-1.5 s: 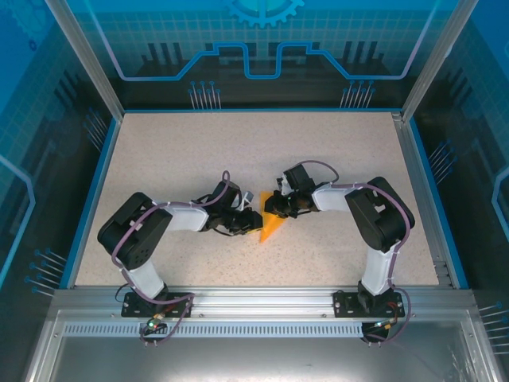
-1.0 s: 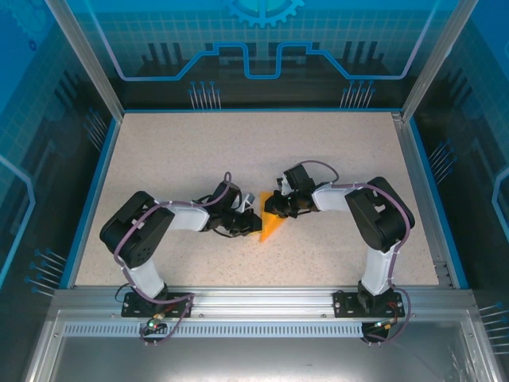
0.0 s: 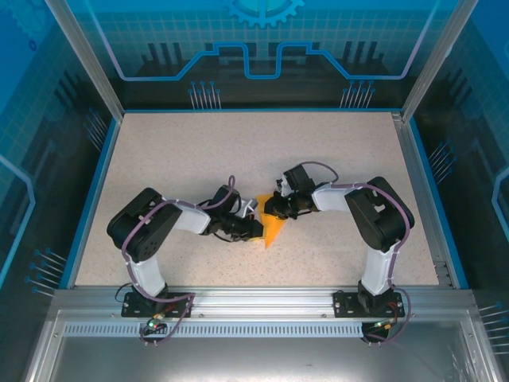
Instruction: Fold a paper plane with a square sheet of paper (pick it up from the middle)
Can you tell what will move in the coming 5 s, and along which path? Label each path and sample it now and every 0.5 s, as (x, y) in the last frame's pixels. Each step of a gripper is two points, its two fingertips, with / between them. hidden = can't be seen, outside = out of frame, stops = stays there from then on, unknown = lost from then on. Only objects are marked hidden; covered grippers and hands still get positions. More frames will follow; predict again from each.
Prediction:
robot's left gripper: (264, 237)/(265, 236) (263, 231)/(267, 230) (272, 231)/(275, 230) (270, 238)/(272, 238) (269, 244)/(271, 243) (268, 252)/(270, 252) (250, 233)/(252, 232) (261, 222)/(263, 221) (266, 229)/(267, 228) (264, 234)/(264, 234) (263, 234)/(263, 234)
robot's right gripper: (265, 213)/(268, 214) (265, 213)/(267, 214) (265, 213)/(267, 214) (265, 213)/(267, 214) (265, 213)/(267, 214) (265, 213)/(267, 214) (263, 213)/(266, 214) (263, 213)/(265, 214) (263, 213)/(265, 214) (262, 214)/(264, 215) (264, 202)/(266, 203)

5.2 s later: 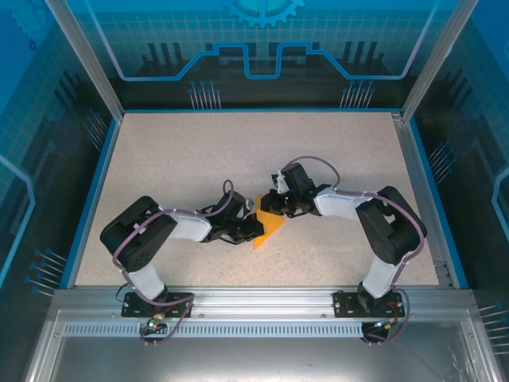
robot's right gripper: (261, 208)/(262, 208) (261, 215)/(262, 215) (264, 208)/(266, 209) (275, 192)/(277, 193) (276, 181)/(278, 182) (264, 211)/(264, 211) stops

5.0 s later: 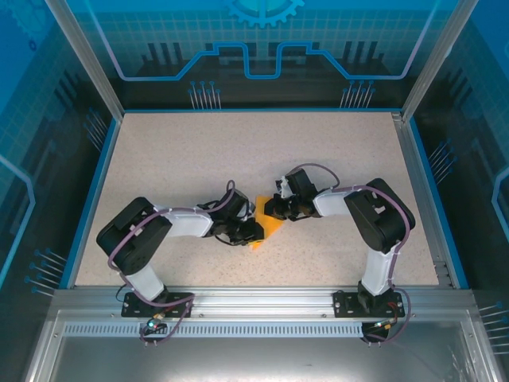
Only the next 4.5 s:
robot's left gripper: (259, 241)/(263, 240) (254, 248)/(257, 247) (252, 242)/(256, 240) (266, 233)/(270, 231) (260, 244)/(263, 243) (246, 251)/(251, 250) (252, 233)/(256, 231) (264, 233)/(267, 231) (261, 235)/(262, 235) (261, 235)/(261, 235)

